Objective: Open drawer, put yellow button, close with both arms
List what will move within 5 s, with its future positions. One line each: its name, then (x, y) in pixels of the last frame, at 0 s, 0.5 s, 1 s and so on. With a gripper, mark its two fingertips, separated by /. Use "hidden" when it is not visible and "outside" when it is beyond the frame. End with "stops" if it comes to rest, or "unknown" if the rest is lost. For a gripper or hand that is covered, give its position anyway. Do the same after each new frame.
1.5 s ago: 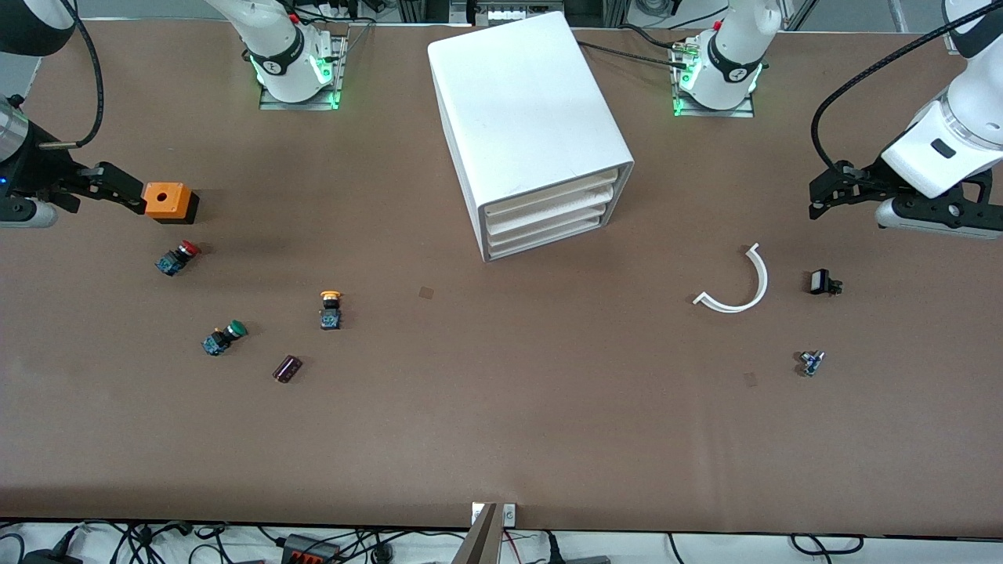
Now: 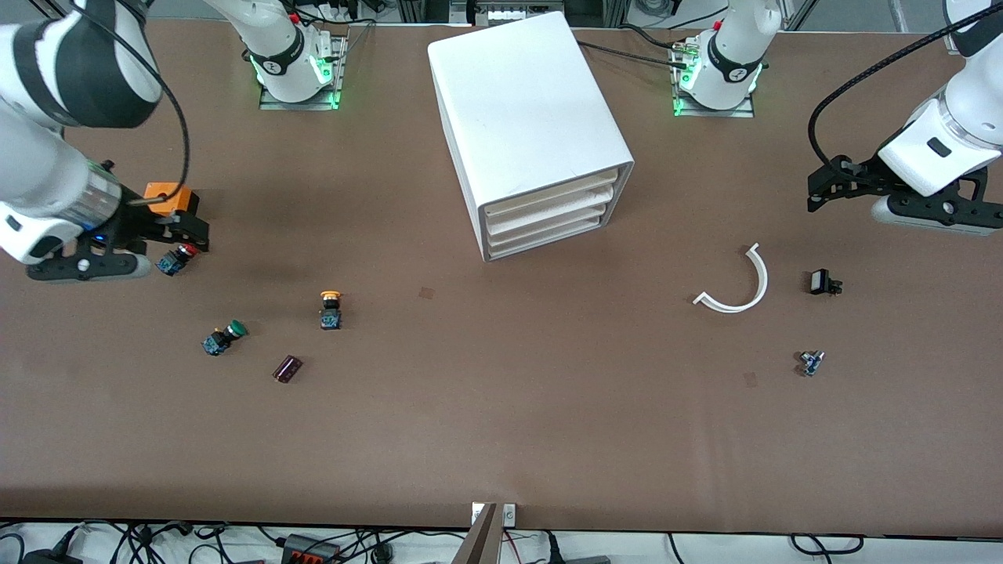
yellow push button: (331, 310) (331, 310) (331, 310) (331, 310) (331, 310) (331, 310) (327, 314) (324, 322) (329, 316) (389, 293) (449, 270)
white drawer: (536, 132) (536, 132) (536, 132) (536, 132) (536, 132) (536, 132) (536, 132) (536, 132) (537, 134) (545, 158) (554, 183)
robot's left gripper: (810, 208)/(872, 216) (797, 193)/(856, 203) (689, 134)/(737, 159) (630, 147)/(658, 178) (613, 193)/(622, 217) (598, 195)/(601, 218) (583, 183)/(584, 199) (576, 177)/(576, 188) (574, 180)/(574, 184) (589, 217)/(589, 221) (599, 241)/(599, 245)
robot's right gripper: (145, 250)/(202, 246) (214, 279)/(266, 271) (256, 306)/(303, 297) (288, 315)/(331, 306) (299, 314)/(340, 306) (308, 312)/(341, 306) (317, 315)/(334, 312) (311, 324)/(331, 319) (316, 320)/(338, 313) (368, 304)/(389, 294) (428, 281)/(449, 270)

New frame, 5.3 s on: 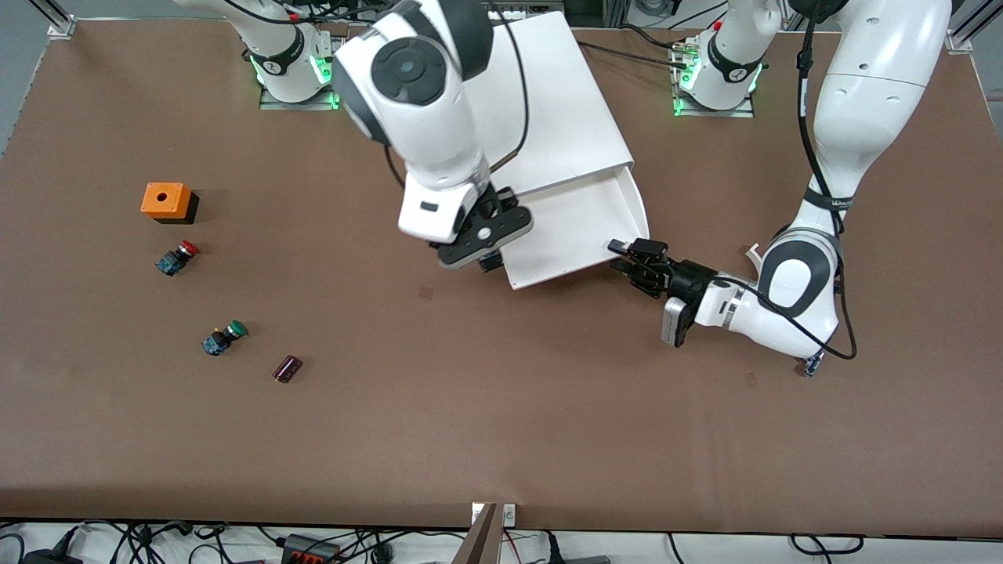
yellow push button: (491, 254) (532, 233) (560, 220) (561, 222) (561, 222) (561, 222) (561, 222) hidden hidden hidden hidden
white drawer: (559, 201) (559, 201) (559, 201) (559, 201) (559, 201) (559, 201) (559, 201) (555, 187) (547, 164) (540, 145) (537, 136)
robot's left gripper: (609, 245)/(610, 260) (660, 238)/(679, 263) (719, 261)/(761, 283) (734, 306)/(785, 327) (719, 308)/(770, 323) (699, 308)/(749, 312) (626, 300)/(673, 292) (566, 285)/(612, 273) (547, 248)/(593, 240) (530, 216)/(575, 212) (529, 213)/(574, 208)
robot's right gripper: (473, 251)/(494, 241) (534, 218)/(555, 209) (544, 220)/(564, 212) (544, 223)/(564, 216) (540, 226)/(578, 214) (505, 240)/(559, 230) (347, 299)/(405, 294) (197, 293)/(257, 292) (104, 282)/(166, 283) (30, 243)/(95, 245) (38, 243)/(104, 244)

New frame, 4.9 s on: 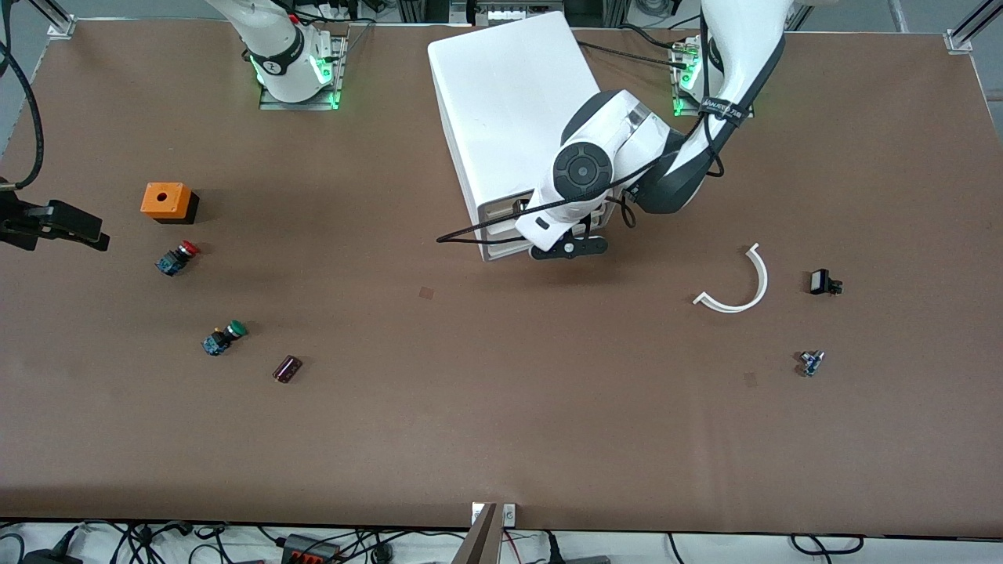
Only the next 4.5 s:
robot's left gripper: (529, 213)/(574, 208) (589, 250)/(637, 241) (721, 252)/(778, 258) (825, 203)/(886, 217) (833, 202)/(894, 214) (829, 196)/(889, 208) stops
robot's right gripper: (37, 243)/(104, 244) (47, 223)/(112, 224) (54, 214)/(118, 216) (54, 216)/(118, 217) (49, 215)/(113, 217) (53, 213)/(116, 215) (59, 211)/(122, 214) stops

